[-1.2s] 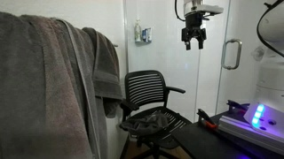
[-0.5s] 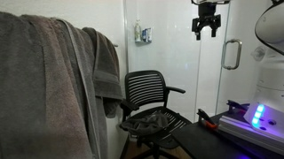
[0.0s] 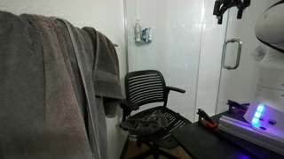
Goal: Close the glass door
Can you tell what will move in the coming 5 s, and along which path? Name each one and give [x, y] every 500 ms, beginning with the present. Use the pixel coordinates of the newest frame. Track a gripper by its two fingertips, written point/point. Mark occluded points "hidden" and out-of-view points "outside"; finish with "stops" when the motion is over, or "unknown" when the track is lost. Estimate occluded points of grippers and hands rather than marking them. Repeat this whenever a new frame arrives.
black robot gripper: [220, 23]/[239, 19] [228, 23]/[248, 19] outside outside outside outside outside outside outside [240, 6]/[252, 13] [236, 9]/[248, 14]

